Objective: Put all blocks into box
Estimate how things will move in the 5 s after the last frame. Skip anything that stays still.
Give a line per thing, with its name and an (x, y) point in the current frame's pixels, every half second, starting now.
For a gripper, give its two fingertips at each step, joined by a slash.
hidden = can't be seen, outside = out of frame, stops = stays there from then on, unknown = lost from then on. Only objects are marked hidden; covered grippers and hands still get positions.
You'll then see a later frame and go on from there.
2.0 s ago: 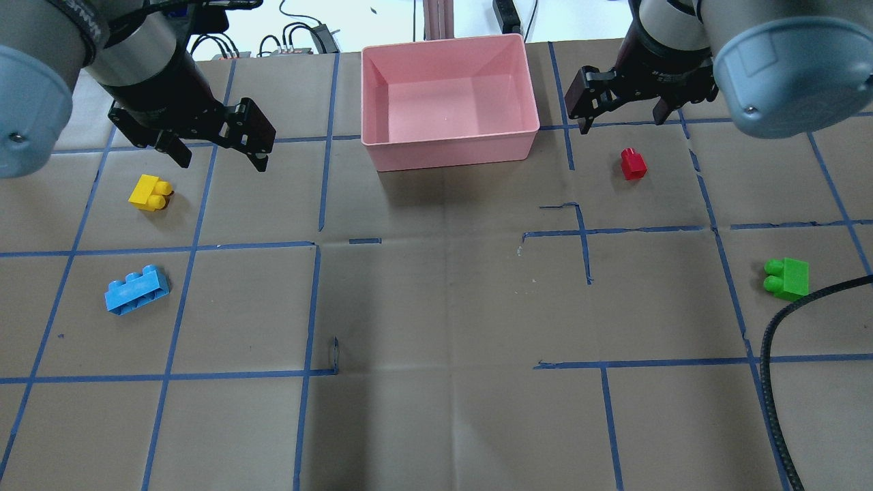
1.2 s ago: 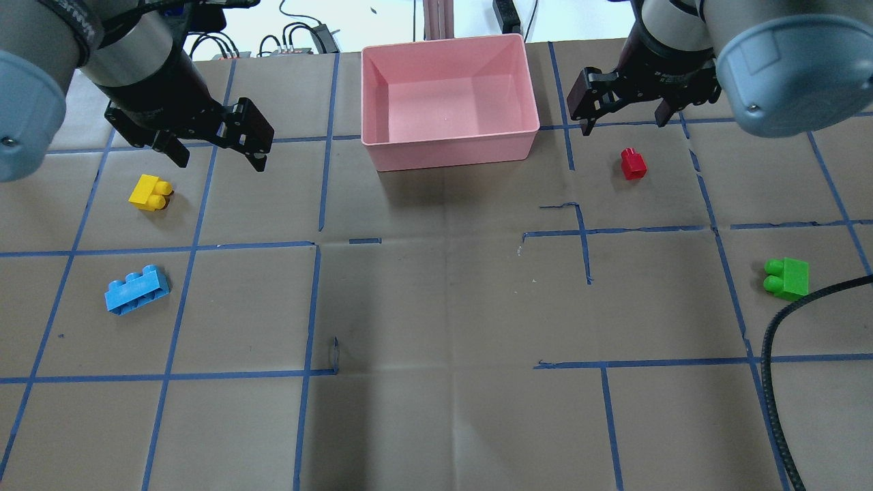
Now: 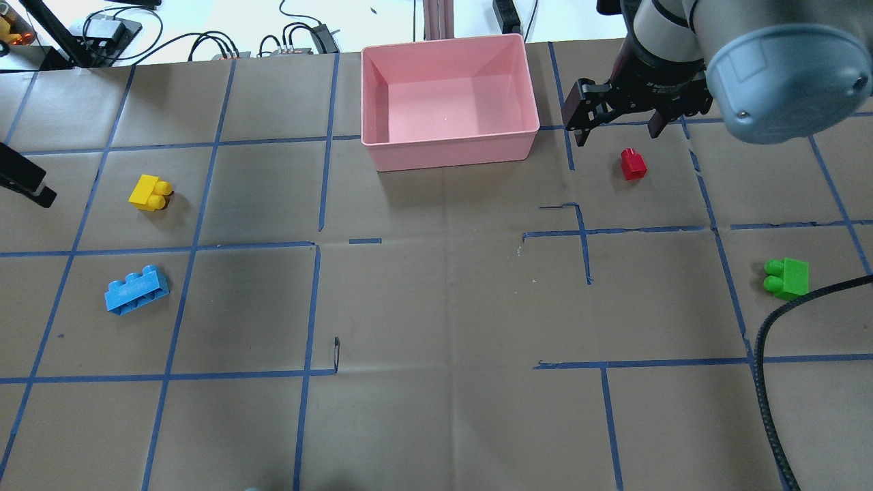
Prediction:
robot's left gripper: outside/(54, 201) (4, 200)/(23, 244) (54, 219)/(52, 268) (97, 241)/(104, 287) (120, 252)/(129, 295) (134, 255)/(142, 297) (143, 261)/(149, 302) (142, 265)/(148, 305) stops
robot's right gripper: (581, 141)/(648, 134) (619, 141)/(686, 131) (759, 147)/(828, 131) (814, 205)/outside (786, 244)/(847, 250) (769, 259)/(827, 267) (765, 267)/(820, 275) (762, 271)/(816, 279) stops

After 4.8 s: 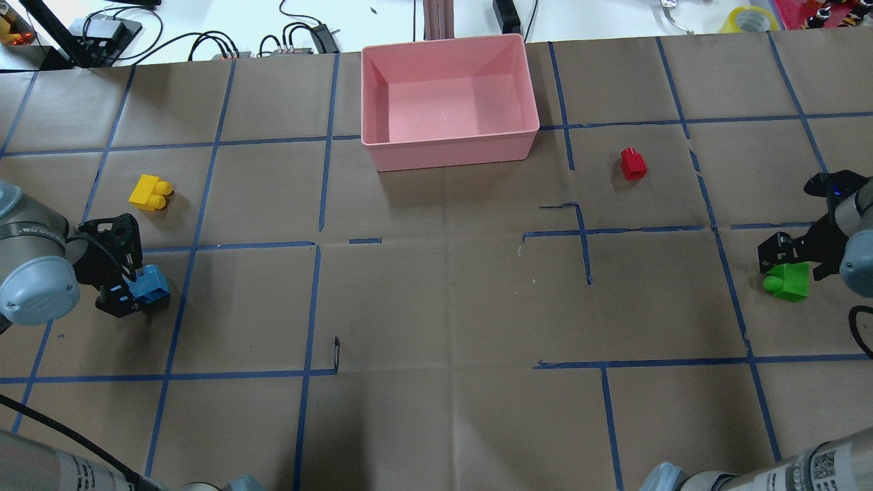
blue block: (136, 289) (138, 289) (133, 288) (129, 287) (113, 273) (94, 218) (128, 140) (207, 76) (295, 63) (379, 77) (401, 114)
green block: (787, 278) (787, 278) (792, 278) (797, 278) (822, 252) (834, 186) (780, 129) (694, 95) (631, 75) (581, 79) (537, 78)
robot's left gripper: (140, 270)/(145, 307) (143, 274)/(148, 304) (143, 277)/(146, 298) (140, 281)/(142, 290) (126, 269)/(127, 276) (99, 220)/(101, 227) (130, 129)/(134, 135) (204, 79)/(210, 82) (289, 65)/(297, 65) (372, 78)/(379, 77) (375, 85)/(400, 82)
robot's right gripper: (764, 268)/(814, 276) (761, 272)/(810, 280) (764, 274)/(807, 281) (771, 275)/(806, 280) (794, 253)/(831, 258) (814, 181)/(855, 183) (755, 117)/(795, 112) (667, 92)/(701, 85) (606, 73)/(636, 66) (559, 76)/(587, 73) (517, 75)/(544, 74)

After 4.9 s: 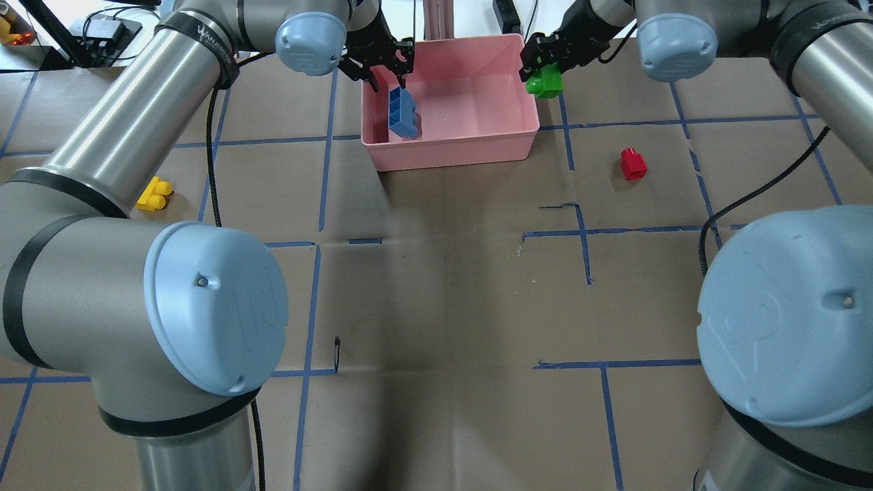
green block: (544, 79) (494, 68) (466, 81) (451, 108) stops
robot's left gripper: (377, 86)/(399, 83) (348, 68)/(395, 60) (251, 54)/(300, 43) (126, 69)/(178, 63) (54, 118)/(102, 121) (54, 148)/(99, 157) (86, 169)/(128, 173) (117, 188)/(156, 189) (130, 199)/(168, 200) stops
robot's right gripper: (524, 76)/(551, 75) (474, 62)/(501, 64) (442, 54)/(477, 58) (455, 54)/(497, 59) (564, 62)/(612, 60) (603, 111)/(650, 108) (606, 148)/(651, 144) (607, 174)/(651, 171) (615, 171)/(656, 168) (619, 175)/(647, 173) (629, 163)/(645, 162)

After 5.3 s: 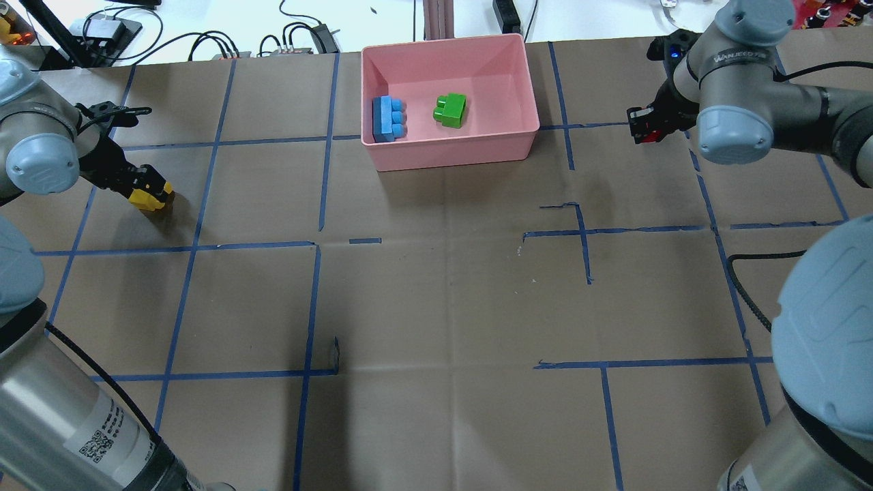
red block: (651, 131) (653, 102) (563, 85) (485, 73) (445, 86) (418, 130) stops
yellow block: (150, 192) (150, 192) (139, 175) (120, 151) (95, 114) (130, 94) (235, 78) (329, 70) (377, 91) (417, 108) (415, 97)
robot's left gripper: (134, 197)/(165, 199) (139, 195)/(164, 197) (136, 191)/(162, 193) (110, 151)/(137, 155) (75, 117)/(105, 120) (110, 98)/(141, 95) (205, 81)/(236, 70) (330, 76)/(360, 64) (395, 101)/(423, 90) (386, 96)/(428, 80) (346, 68)/(394, 51)
robot's right gripper: (637, 141)/(654, 140) (638, 111)/(656, 109) (546, 85)/(564, 86) (467, 81)/(484, 84) (439, 74)/(467, 81) (437, 63)/(483, 72) (491, 51)/(537, 53) (567, 74)/(617, 68) (588, 103)/(647, 97) (581, 168)/(646, 161) (581, 182)/(647, 175)

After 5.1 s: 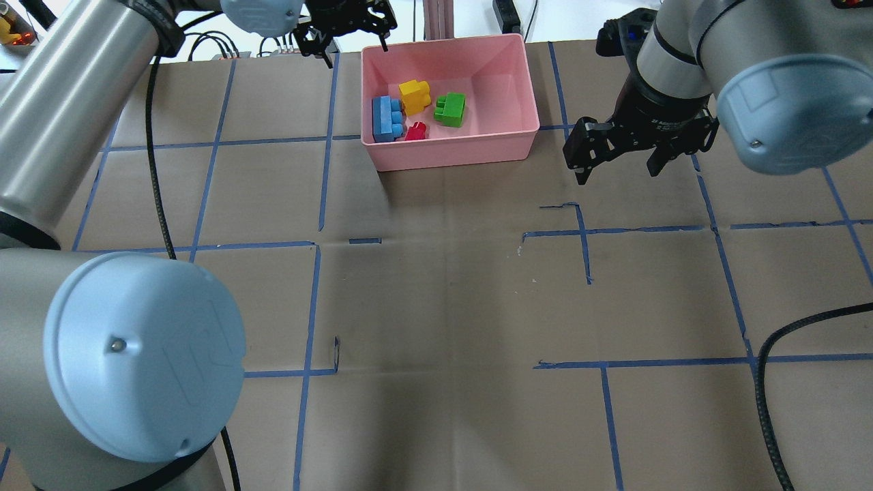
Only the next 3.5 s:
robot's left gripper: (330, 65)/(380, 49) (246, 79)/(304, 70) (195, 131)/(260, 124) (195, 156)/(262, 150) (202, 154)/(271, 154) (205, 151)/(274, 150) (202, 153)/(271, 151) (193, 154)/(262, 151)
robot's right gripper: (581, 180)/(647, 173) (592, 175)/(659, 168) (601, 175)/(669, 166) stops

